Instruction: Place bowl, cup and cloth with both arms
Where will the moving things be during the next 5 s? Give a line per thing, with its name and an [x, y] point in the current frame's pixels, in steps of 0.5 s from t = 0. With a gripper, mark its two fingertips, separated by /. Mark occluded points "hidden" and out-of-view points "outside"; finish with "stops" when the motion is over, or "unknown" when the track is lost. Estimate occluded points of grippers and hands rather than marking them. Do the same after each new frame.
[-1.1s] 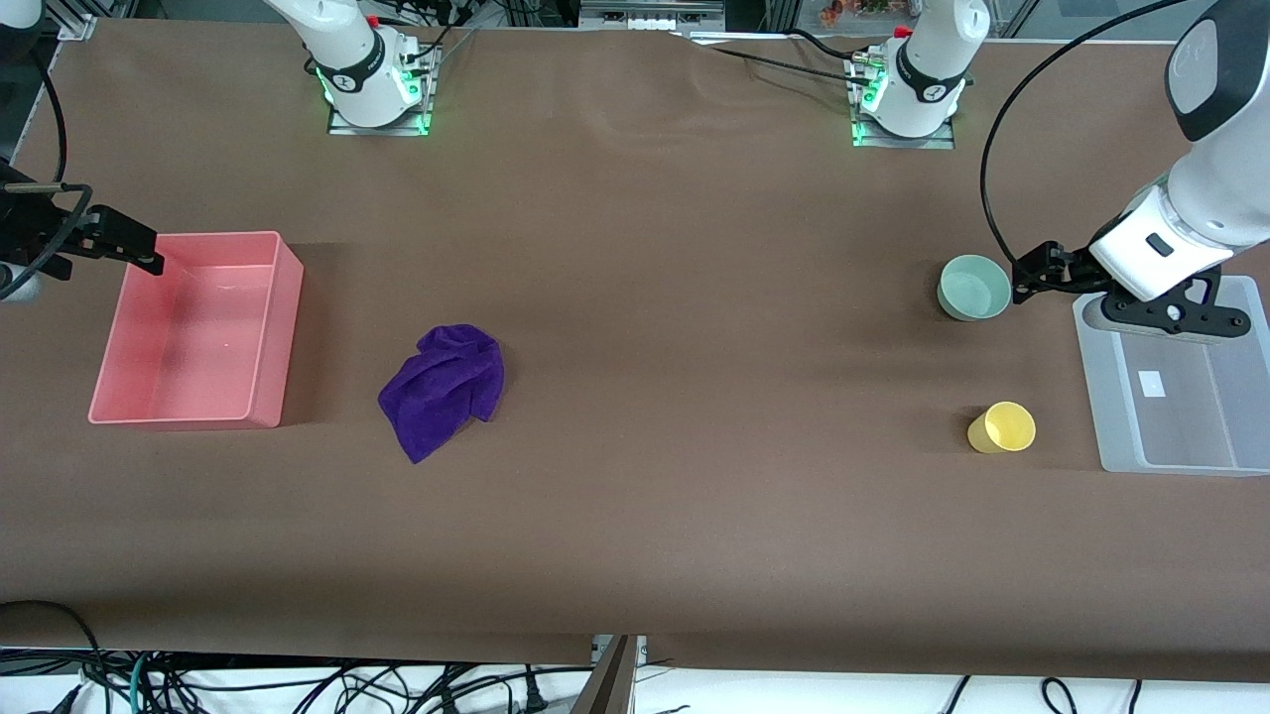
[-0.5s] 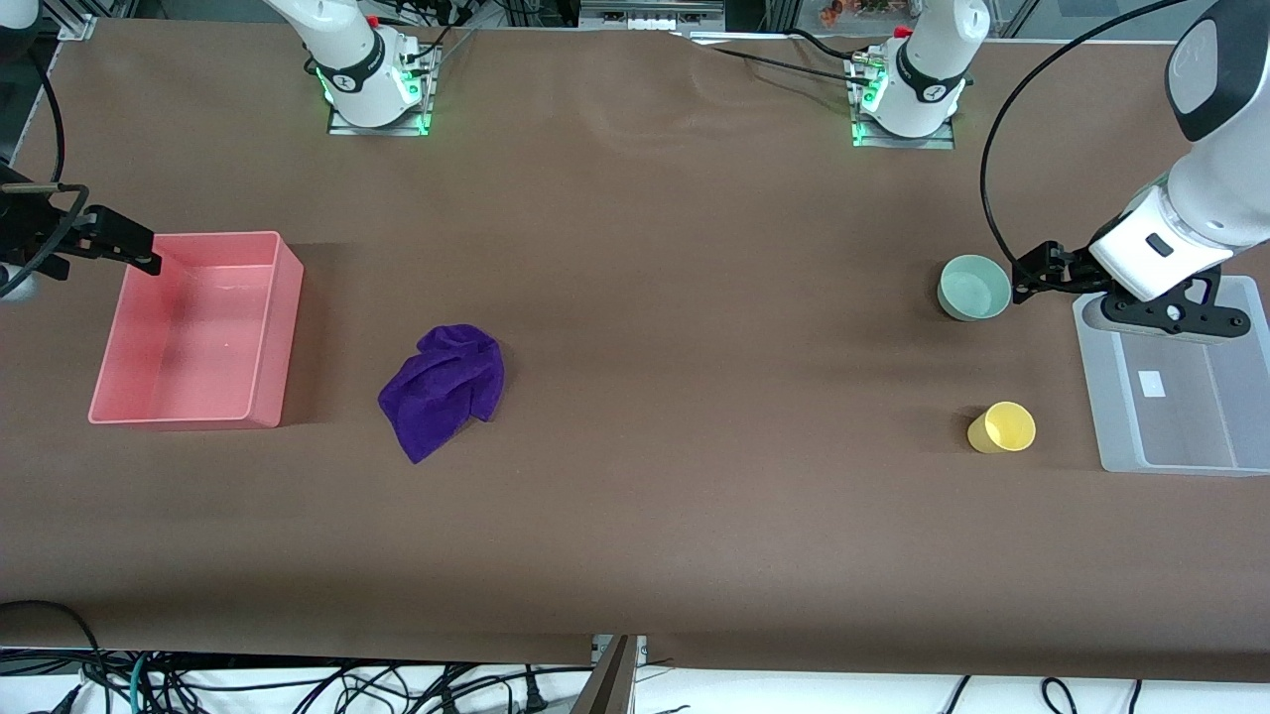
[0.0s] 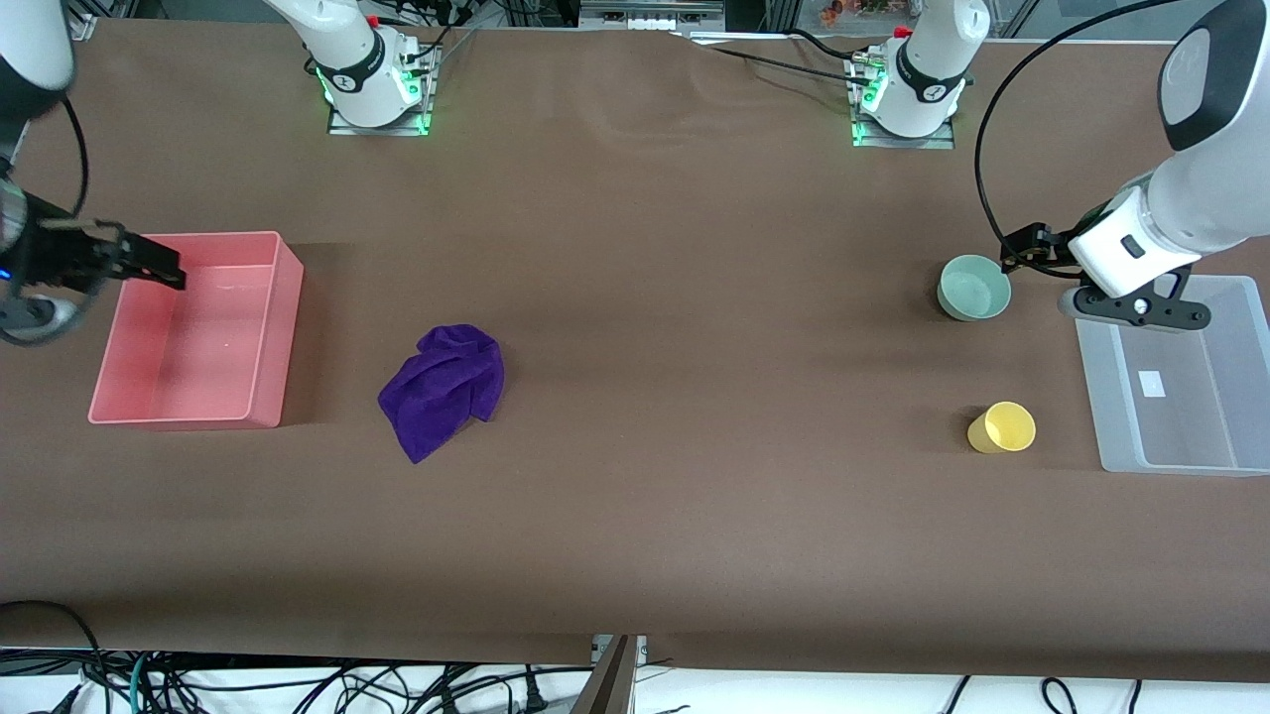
purple cloth: [442, 389] [442, 389] [442, 389] [441, 390] [439, 390] [414, 386] [241, 321] [153, 321] [209, 328] [244, 335] [244, 335]
pale green bowl: [974, 288] [974, 288] [974, 288] [978, 293] [981, 298] [1009, 300] [1140, 304] [1174, 349] [1157, 362] stops
robot's left gripper: [1008, 265]/[1079, 277] [1007, 275]/[1065, 303] [983, 293]/[1026, 330] [982, 305]/[1014, 342] [990, 323]/[997, 332] [1029, 328]/[1030, 330] [1176, 336]/[1178, 338] [1200, 371]/[1202, 372] [1174, 379]/[1191, 390] [1212, 374]/outside [1060, 403]/[1117, 419]
robot's right gripper: [102, 288]/[182, 283] [242, 352]/[308, 344] [359, 356]/[413, 359] [407, 350]/[454, 356] [424, 358]/[440, 361] [385, 354]/[389, 354] [205, 286]/[209, 286] [125, 291]/[129, 290] [179, 303]/[189, 301] [113, 301]/[168, 286] [160, 263]/[236, 256]

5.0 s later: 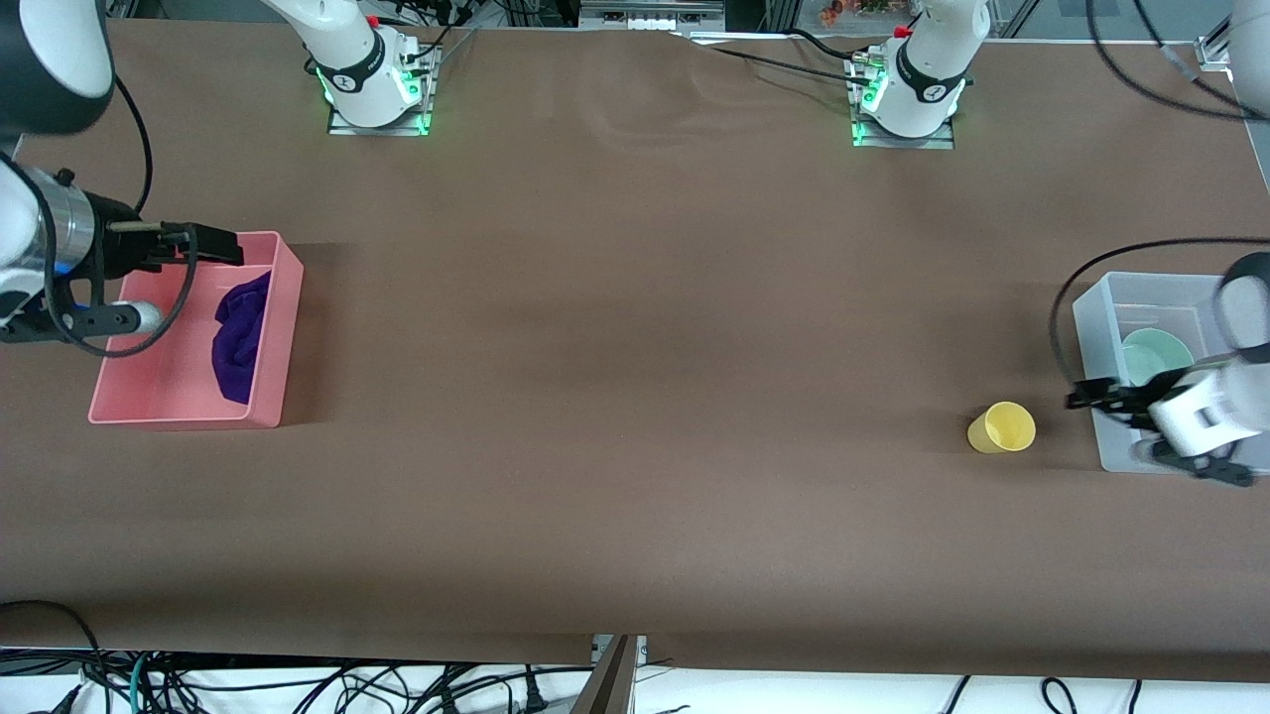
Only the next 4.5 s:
yellow cup: [1002, 428] [1002, 428] [1045, 408] [1099, 385] [1181, 354] [1162, 363] stops
robot's left gripper: [1072, 401]/[1129, 418] [1006, 435]/[1035, 441] [1023, 436]/[1025, 437] [1136, 386]/[1139, 386] [1202, 363]/[1204, 364] [1177, 367]/[1192, 374] [1180, 347]/[1243, 376] [1076, 322]/[1145, 347] [1035, 316]/[1105, 338] [1033, 283]/[1108, 294]
robot's right gripper: [160, 263]/[236, 257] [64, 268]/[153, 268] [63, 255]/[153, 252] stops

